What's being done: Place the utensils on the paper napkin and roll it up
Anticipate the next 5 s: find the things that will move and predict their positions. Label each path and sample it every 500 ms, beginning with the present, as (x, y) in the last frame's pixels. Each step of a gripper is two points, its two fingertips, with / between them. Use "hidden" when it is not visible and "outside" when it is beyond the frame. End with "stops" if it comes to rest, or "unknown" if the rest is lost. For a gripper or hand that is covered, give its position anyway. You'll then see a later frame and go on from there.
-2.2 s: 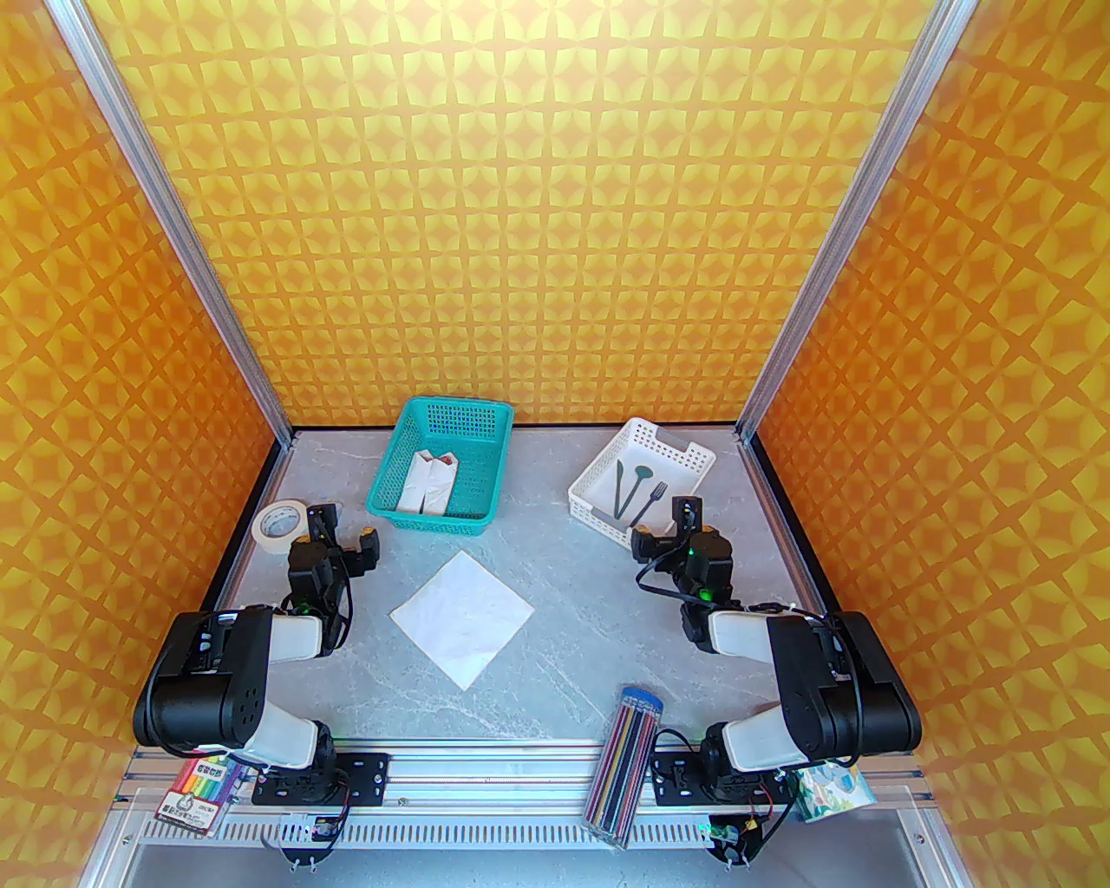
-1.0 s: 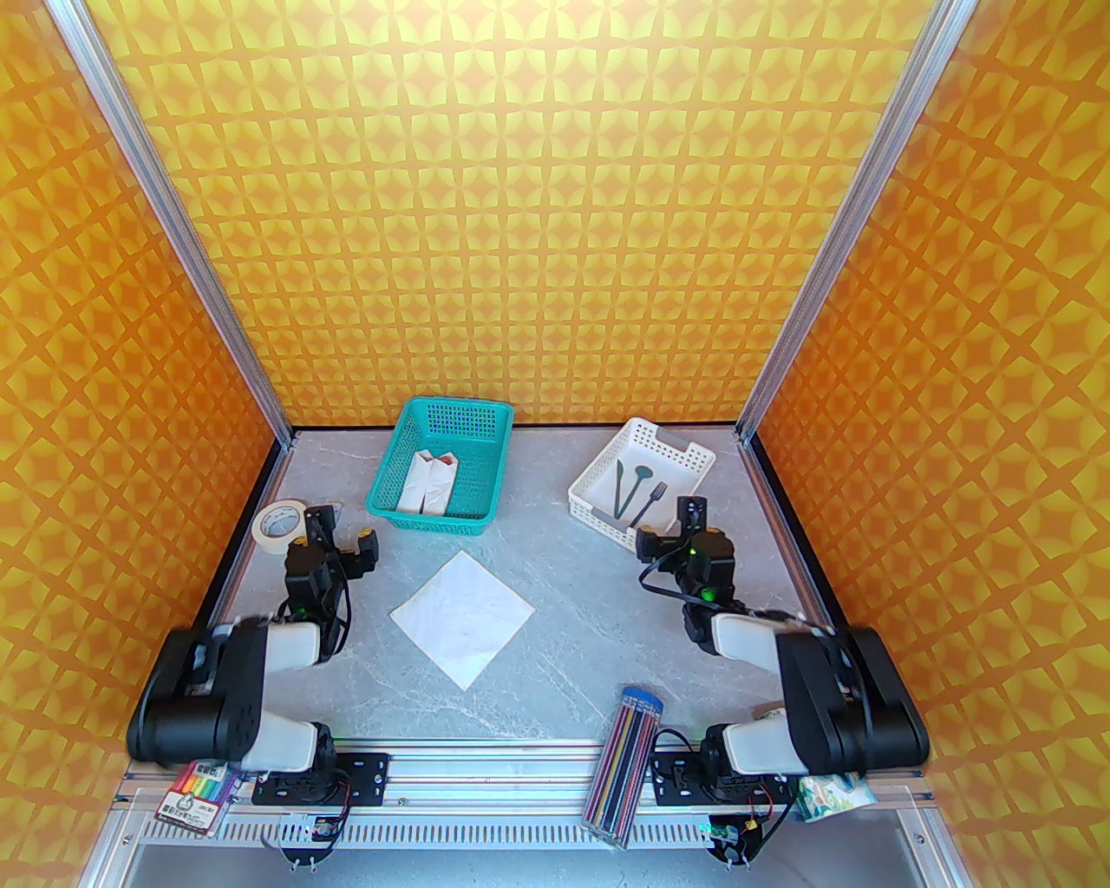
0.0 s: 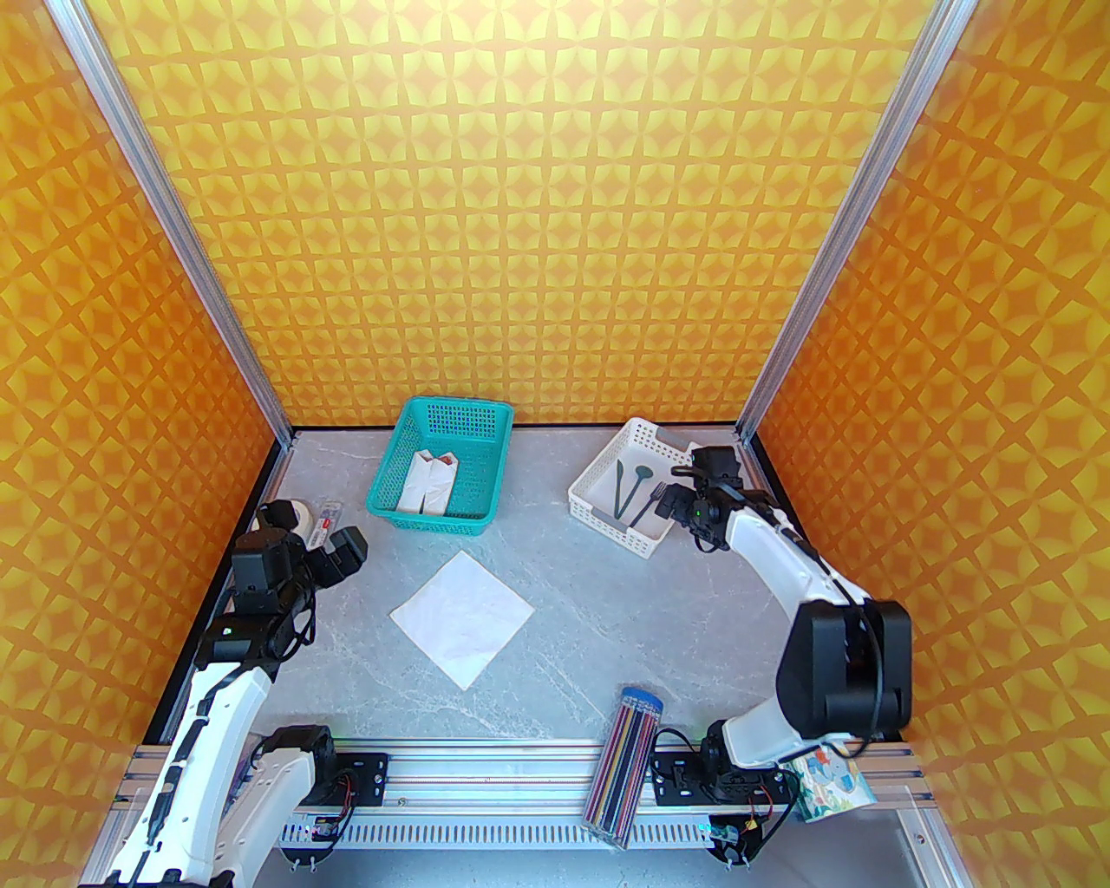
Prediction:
white plastic basket: (642, 486) (642, 486) (642, 486) (628, 491) (617, 494) (607, 498) stops
dark fork: (649, 505) (649, 505) (649, 505) (638, 506) (627, 507) (616, 508) stops
green spoon: (635, 487) (635, 487) (635, 487) (621, 493) (607, 497) (593, 501) stops
green knife: (617, 487) (617, 487) (617, 487) (605, 496) (593, 502) (581, 508) stops
left gripper: (295, 527)/(356, 532) (298, 531)/(359, 536) (298, 531)/(359, 536) (298, 531)/(359, 536) (299, 532)/(360, 538) (300, 534)/(361, 539) (302, 530)/(362, 537) (308, 539)/(370, 546) stops
right gripper: (661, 505)/(706, 499) (655, 508)/(689, 510) (659, 508)/(687, 512) (656, 512)/(683, 513) (654, 510)/(681, 511) (652, 508)/(678, 508) (654, 487)/(682, 487) (621, 493)/(647, 493) (609, 509)/(634, 509) stops

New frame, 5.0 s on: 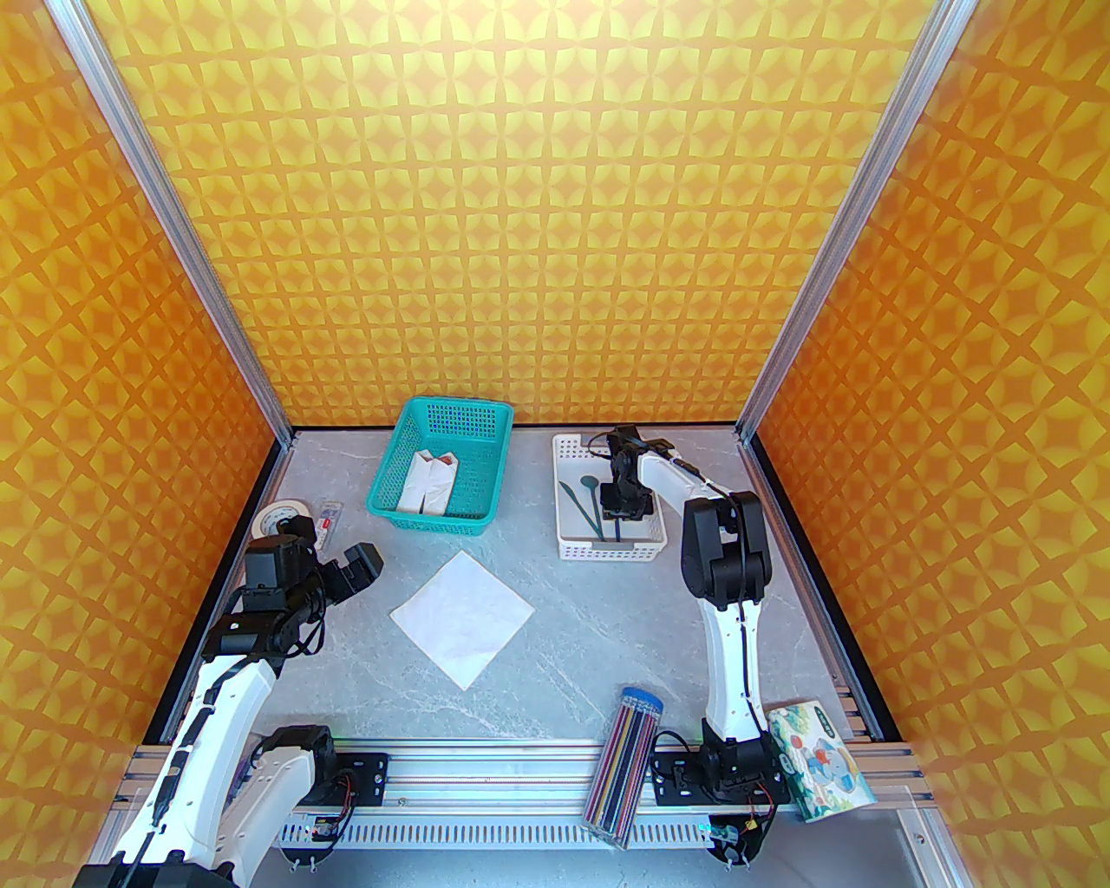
dark fork: (616, 508) (616, 509) (620, 510) (620, 508) (615, 499) (591, 513) (532, 564) (485, 597) (461, 611) stops
left gripper: (310, 541)/(373, 548) (310, 541)/(373, 548) (310, 541)/(373, 548) (314, 543)/(377, 550) (332, 550)/(395, 557) (348, 557)/(410, 565) (350, 568)/(412, 578) (345, 581)/(408, 591) (342, 589)/(406, 600) stops
right gripper: (607, 512)/(630, 512) (610, 513)/(627, 513) (616, 513)/(624, 513) (617, 509)/(623, 509) (612, 497)/(619, 497) (587, 508)/(594, 508) (528, 563)/(536, 563) (480, 599)/(488, 599) (457, 614)/(466, 614) stops

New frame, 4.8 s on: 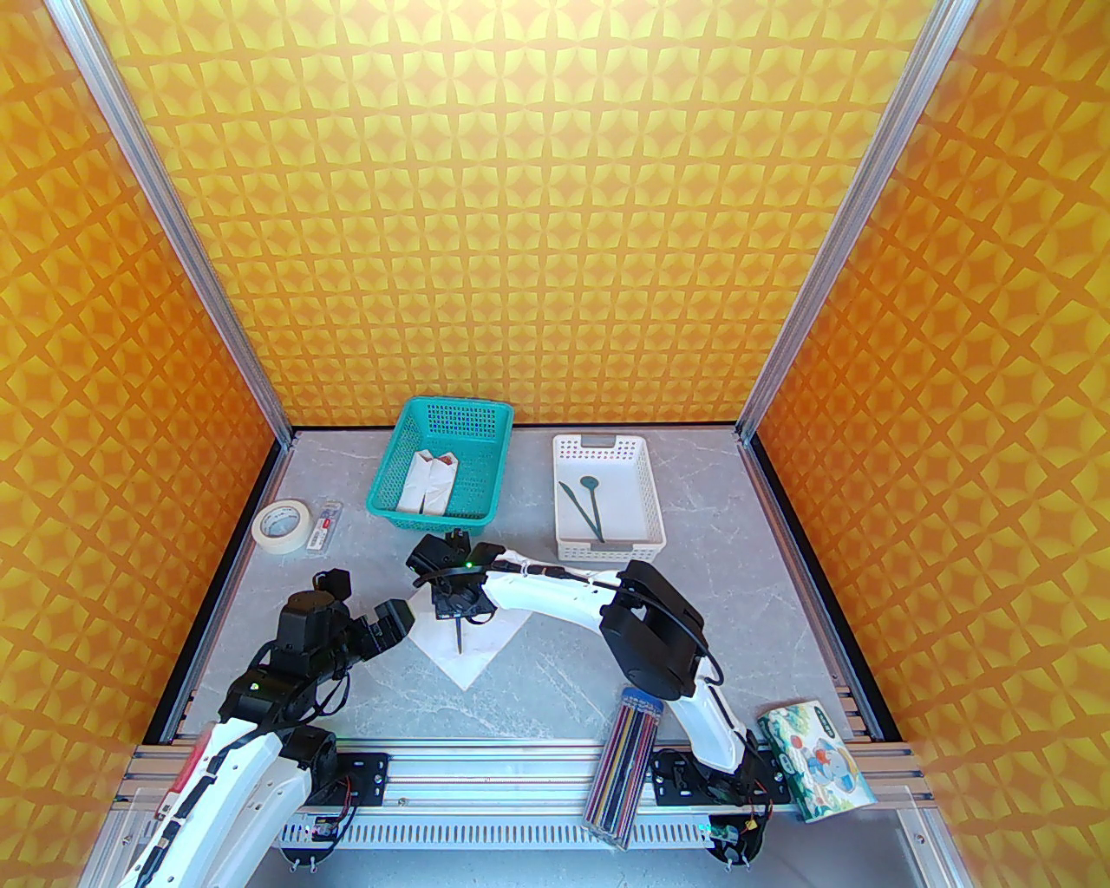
left gripper: (342, 591)/(406, 602) (342, 593)/(406, 604) (343, 593)/(407, 604) (343, 593)/(407, 603) (341, 591)/(406, 602) (339, 589)/(405, 601) (331, 579)/(397, 586) (325, 563)/(391, 569) (330, 545)/(397, 569) (343, 548)/(409, 578) (349, 548)/(413, 578)
right gripper: (454, 610)/(463, 610) (458, 616)/(467, 616) (458, 615)/(467, 615) (457, 613)/(467, 613) (455, 609)/(467, 609) (452, 605)/(468, 605) (461, 586)/(478, 586) (502, 549)/(519, 549) (569, 505)/(586, 505) (583, 493)/(600, 493) (586, 493)/(604, 493)

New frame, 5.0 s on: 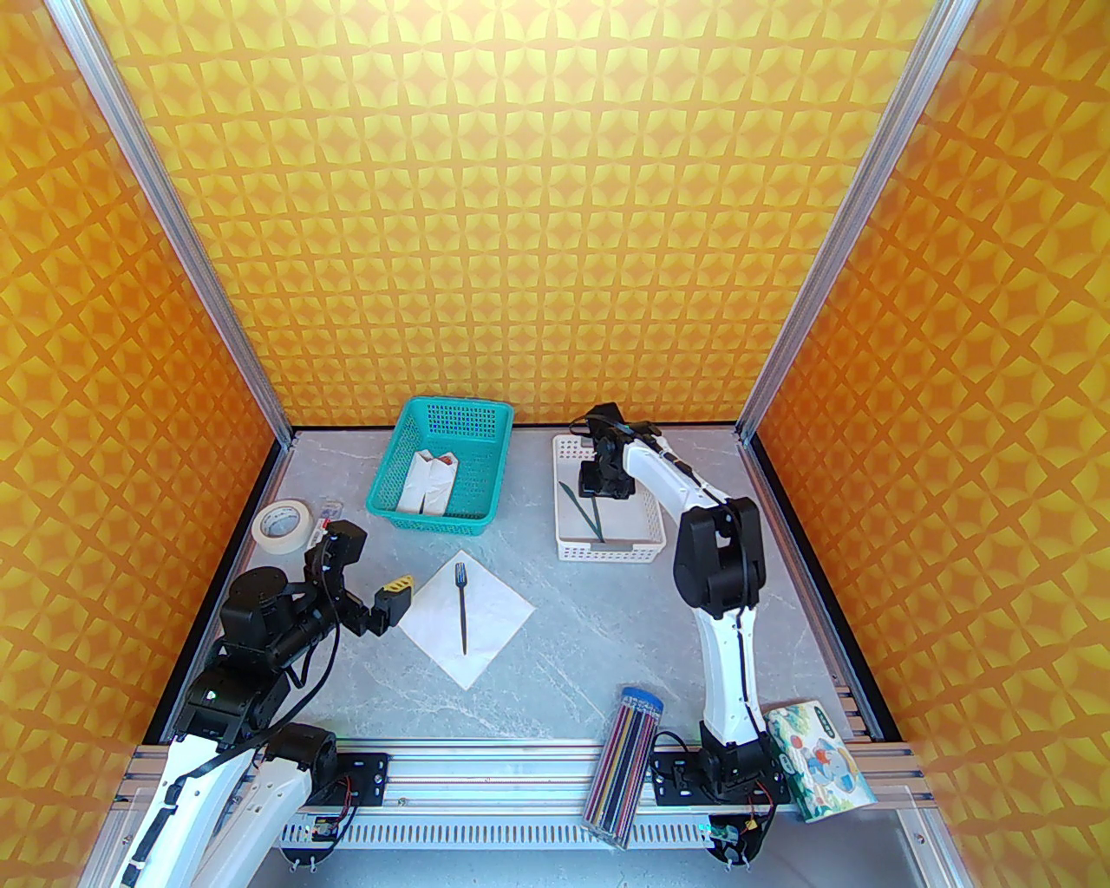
green spoon: (593, 501) (593, 501) (593, 501) (595, 503) (596, 503) (598, 503) (599, 499) (601, 487) (590, 490) (558, 527) (523, 559)
right gripper: (586, 493)/(604, 493) (585, 501)/(602, 501) (588, 505)/(605, 505) (590, 506)/(605, 506) (592, 506)/(603, 506) (595, 506)/(602, 506) (596, 502)/(603, 502) (598, 487)/(605, 487) (587, 492)/(594, 492) (554, 533)/(563, 533) (518, 569)/(526, 569)

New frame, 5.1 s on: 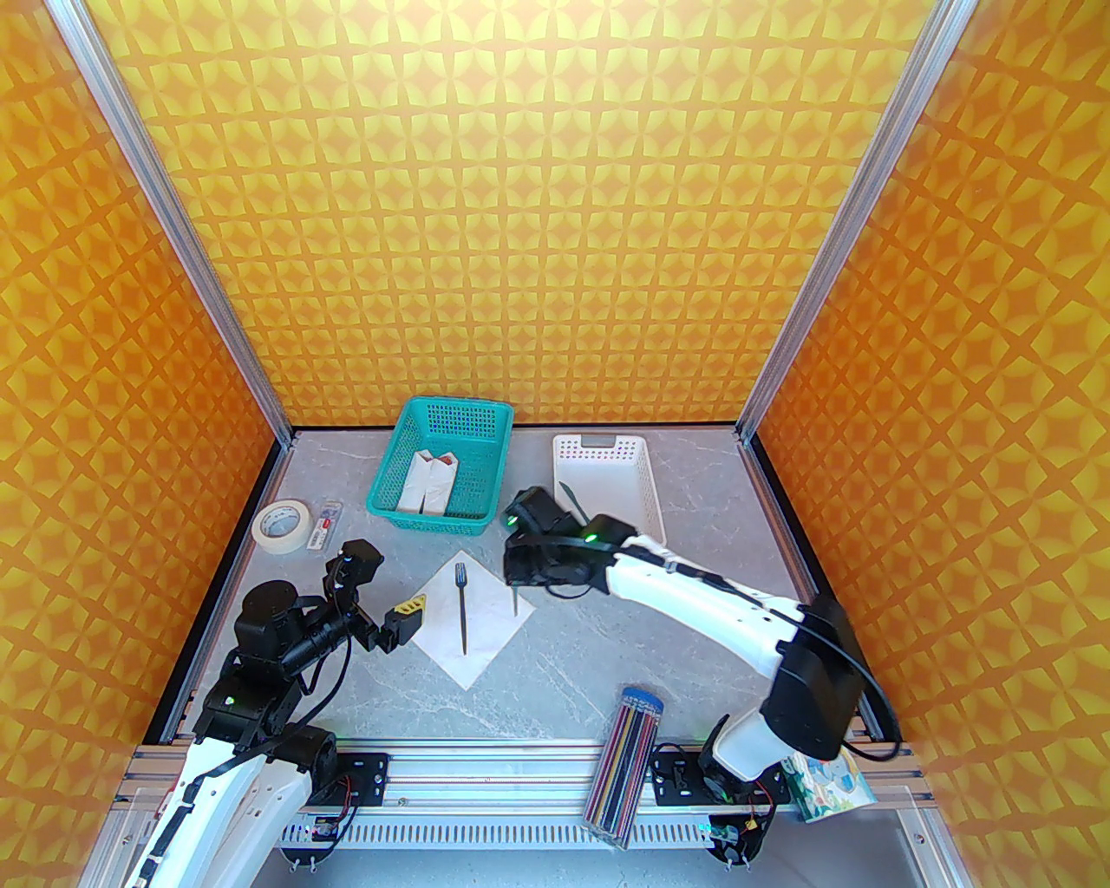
green spoon: (515, 565) (497, 585) (485, 596) (475, 606) (473, 609) (469, 606) (468, 605) (468, 605) (468, 616) stops
right gripper: (510, 576)/(519, 576) (493, 594)/(502, 594) (481, 605)/(490, 605) (471, 615)/(480, 615) (470, 617)/(478, 617) (466, 615)/(474, 615) (465, 614)/(474, 614) (465, 614)/(474, 614) (460, 614)/(477, 614) stops

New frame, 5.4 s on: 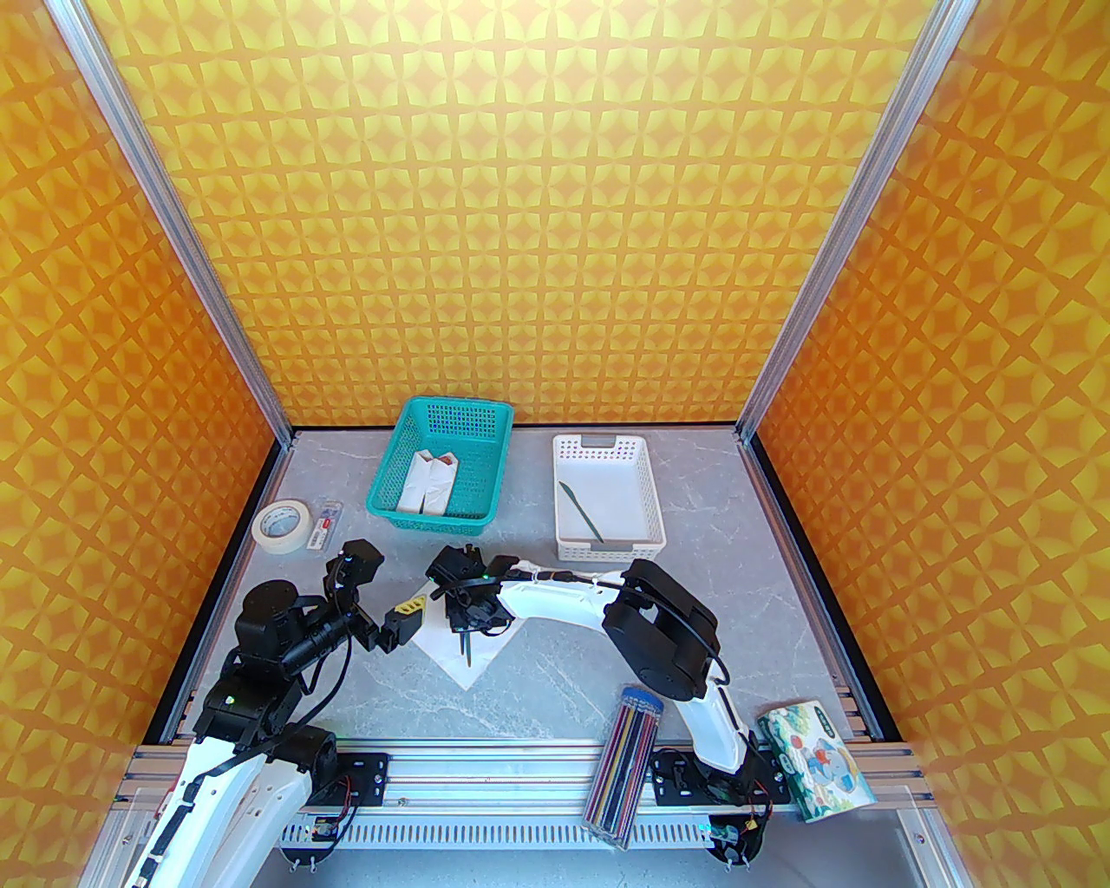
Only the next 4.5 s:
right gripper: (458, 624)/(475, 624) (458, 624)/(475, 624) (459, 624)/(476, 624) (463, 619)/(480, 619) (468, 612)/(484, 612) (467, 608)/(484, 608) (467, 605)/(484, 605) (485, 585)/(502, 585) (516, 555)/(533, 555) (546, 524)/(564, 524)

